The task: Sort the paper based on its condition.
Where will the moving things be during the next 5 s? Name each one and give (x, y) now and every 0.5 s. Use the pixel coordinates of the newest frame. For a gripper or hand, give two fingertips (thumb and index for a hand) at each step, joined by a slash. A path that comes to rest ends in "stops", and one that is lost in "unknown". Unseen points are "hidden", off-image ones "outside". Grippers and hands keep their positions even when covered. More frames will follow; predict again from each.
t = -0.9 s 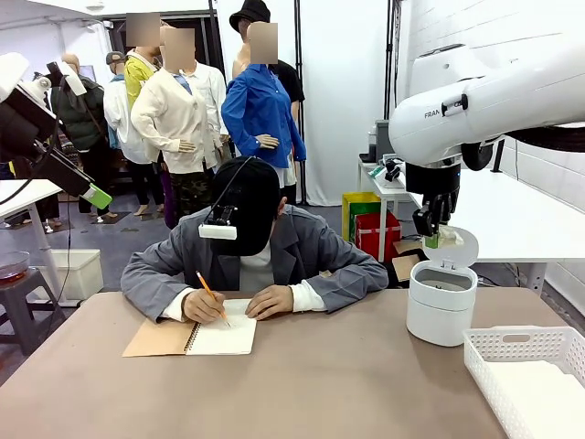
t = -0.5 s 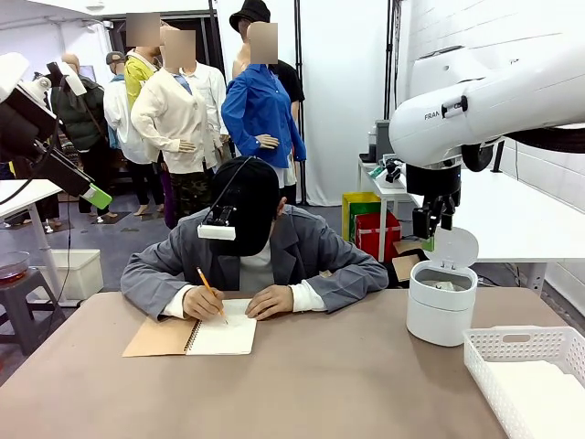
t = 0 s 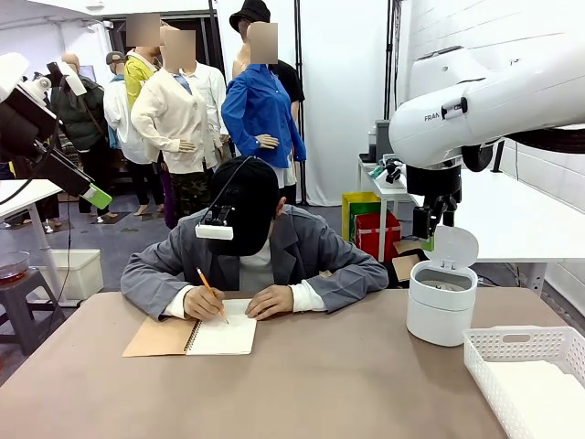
orange pencil: (213, 295) (211, 294) (211, 294) (211, 296) (211, 298) (211, 300) (212, 301) (213, 302) (211, 304) (204, 300) (199, 293)
robot's right gripper: (448, 228)/(427, 250) (447, 226)/(426, 248) (447, 227)/(426, 248) (442, 222)/(421, 244) (419, 208)/(398, 229) (396, 187)/(373, 204) (389, 179)/(366, 195) (374, 179)/(351, 196) (331, 163)/(305, 178) (318, 150)/(289, 163) (311, 144)/(280, 156)

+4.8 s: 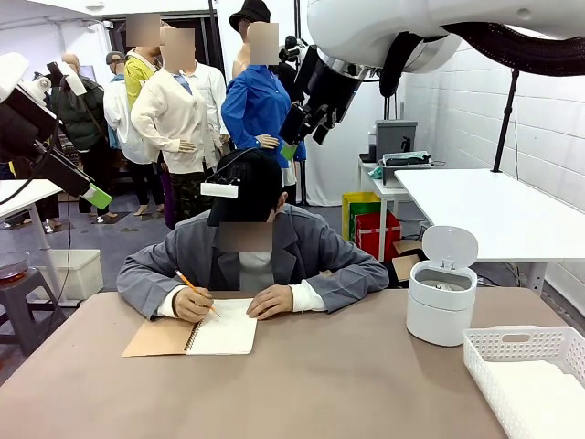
orange pencil: (198, 294) (201, 293) (204, 291) (206, 291) (206, 291) (207, 299) (203, 300) (212, 301) (211, 302) (206, 303) (210, 301)
hand on the left: (211, 297)/(211, 305) (214, 297)/(214, 304) (216, 296)/(217, 304) (218, 295)/(218, 304) (217, 295)/(218, 304) (216, 304)/(218, 312) (211, 304)/(211, 314) (221, 305)/(223, 313) (219, 306)/(221, 314) (214, 306)/(215, 316) (218, 305)/(220, 315)
robot's right gripper: (315, 143)/(285, 156) (303, 149)/(271, 159) (299, 164)/(265, 173) (298, 180)/(266, 191) stops

